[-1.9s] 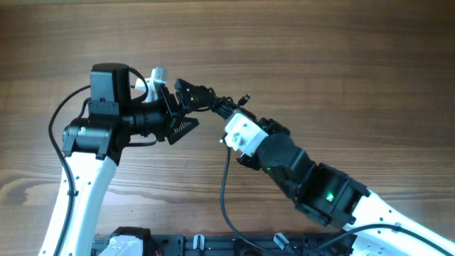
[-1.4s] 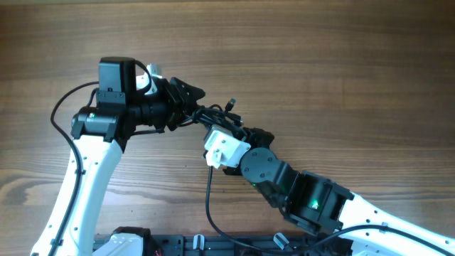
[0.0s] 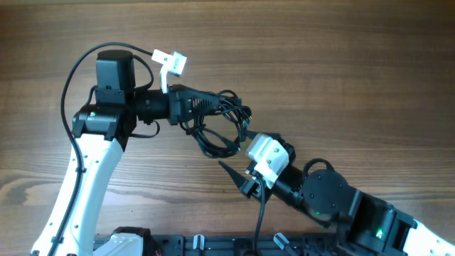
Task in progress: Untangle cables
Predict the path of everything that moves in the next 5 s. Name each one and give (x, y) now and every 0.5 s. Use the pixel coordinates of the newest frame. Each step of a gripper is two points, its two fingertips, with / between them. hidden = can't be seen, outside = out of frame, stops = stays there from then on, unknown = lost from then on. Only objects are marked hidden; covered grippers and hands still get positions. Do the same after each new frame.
tangled black cable bundle: (219, 124) (225, 132) (224, 125) (224, 121) (226, 120) (228, 117) (229, 118) (234, 117) (223, 128) (201, 127) (205, 109)
robot's left gripper: (215, 100)/(216, 100) (224, 109)/(225, 110) (224, 110)/(224, 111) (192, 94)/(193, 91) (191, 123)/(193, 115) (200, 119)/(202, 113) (199, 116)/(200, 116) (191, 113)/(191, 113) (157, 107)/(157, 104) (182, 123)/(189, 115) (202, 114)/(203, 112)
robot's right gripper: (221, 161)/(241, 132) (244, 131)/(267, 109) (228, 131)/(230, 129) (239, 121)/(241, 119) (239, 117)/(241, 115) (239, 116)/(241, 114) (242, 120)/(243, 117) (246, 120)/(248, 117) (261, 116)/(263, 114) (218, 139)/(218, 137) (223, 107)/(223, 106)

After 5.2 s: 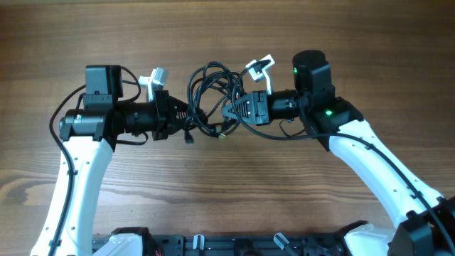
tangled black cable bundle: (213, 100) (223, 132) (225, 139) (229, 135) (210, 137) (223, 135) (234, 128) stops
robot's left gripper: (202, 113)/(202, 113) (197, 114)/(197, 114) (145, 126)/(146, 126) (143, 131)/(147, 126) (150, 132)/(154, 127) (152, 132)/(157, 127) (155, 131)/(160, 127) (192, 114)/(197, 112) (212, 123)/(218, 119) (215, 124)/(222, 121) (210, 123)/(218, 117)
robot's right gripper: (224, 111)/(225, 111) (232, 125)/(255, 125) (207, 157)/(226, 145) (212, 147)/(213, 147) (209, 133)/(209, 133) (230, 117)/(232, 120) (255, 107)/(265, 112) (236, 114)/(248, 108) (230, 111)/(240, 106) (237, 111)/(237, 110) (227, 107)/(228, 107)

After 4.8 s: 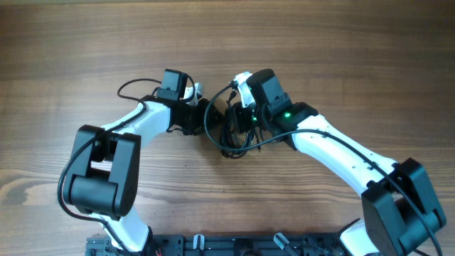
tangled black cable bundle: (240, 131) (230, 128) (233, 131) (231, 129) (222, 128) (224, 131) (227, 133) stops
robot's left gripper: (216, 125)/(225, 120) (209, 119)/(213, 116) (217, 119)/(217, 119) (212, 117)/(212, 116) (204, 118)/(204, 118) (209, 123)/(209, 123) (212, 127)/(212, 126) stops
robot's right gripper: (229, 112)/(230, 112) (232, 107)/(232, 107) (231, 108)/(231, 108) (230, 107)/(235, 106) (235, 109)/(247, 106) (229, 108)/(240, 103) (220, 118)/(228, 111) (225, 116)/(234, 110) (226, 120)/(232, 114) (226, 120)/(232, 114) (231, 118)/(235, 115)

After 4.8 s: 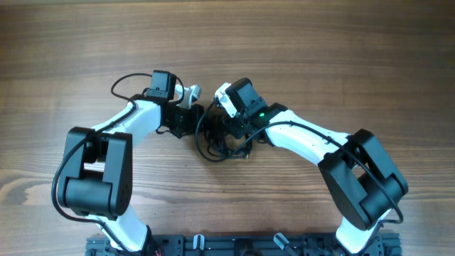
tangled black cable bundle: (228, 134) (229, 135) (229, 136) (229, 137) (226, 139) (220, 135) (225, 138) (226, 138) (229, 137) (232, 128) (238, 127)
robot's left gripper: (211, 127)/(212, 127) (213, 128)/(213, 128) (213, 127)/(213, 127) (212, 127)/(213, 127) (214, 127)/(215, 127) (208, 125)/(209, 125) (208, 125)/(209, 125) (208, 125)/(209, 125) (198, 108)/(220, 106) (220, 126)/(222, 125) (205, 120)/(219, 117)
robot's right gripper: (230, 118)/(234, 114) (242, 125)/(243, 125) (234, 120)/(241, 117) (237, 122)/(239, 122) (231, 134)/(231, 133) (215, 118)/(229, 112) (217, 121)/(235, 118) (232, 125)/(251, 122) (240, 104)/(260, 105) (235, 128)/(259, 131) (232, 107)/(252, 102)

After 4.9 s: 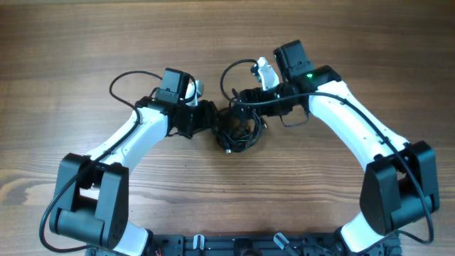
tangled black cable bundle: (238, 127) (238, 127) (238, 127) (239, 126) (241, 120) (242, 118) (242, 118) (244, 109) (249, 104) (244, 121) (241, 124)
robot's left gripper: (208, 125)/(223, 120) (208, 122)/(220, 120) (208, 122)/(220, 119) (210, 120)/(219, 119) (215, 121)/(215, 120) (215, 121)/(215, 120) (215, 120)/(215, 120) (216, 119)/(216, 119) (233, 106)/(233, 106) (217, 122)/(217, 122) (197, 116)/(216, 113)
robot's right gripper: (233, 111)/(256, 109) (234, 109)/(248, 104) (239, 109)/(244, 107) (237, 107)/(242, 105) (232, 102)/(240, 98) (233, 104)/(236, 102) (231, 102)/(235, 99) (242, 87)/(242, 87) (298, 65)/(298, 65) (355, 57)/(355, 57) (291, 93)/(300, 97)

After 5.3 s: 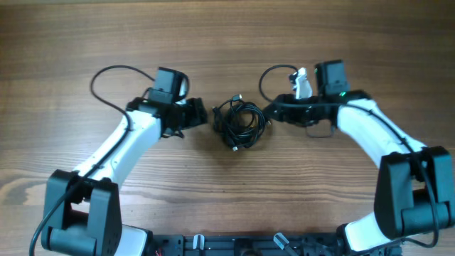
tangled black cable bundle: (241, 124) (230, 113) (219, 102) (224, 100) (224, 110) (229, 118) (257, 112) (284, 103) (281, 93) (265, 72) (235, 73)
robot's left gripper: (185, 121)/(206, 115) (162, 116)/(172, 111) (182, 112)/(192, 109) (187, 112)/(192, 115) (182, 109)/(186, 114) (187, 112)/(187, 112) (184, 112)/(184, 112) (127, 126)/(127, 126) (153, 115)/(155, 113) (180, 110)/(182, 109) (190, 108)/(190, 107)
robot's right gripper: (264, 112)/(277, 116) (249, 122)/(250, 122) (238, 100)/(238, 100) (245, 101)/(245, 102) (250, 108)/(251, 109) (251, 119)/(252, 120) (283, 107)/(284, 108) (328, 102)/(329, 103) (317, 82)/(318, 83) (297, 68)/(298, 70) (252, 80)/(253, 81)

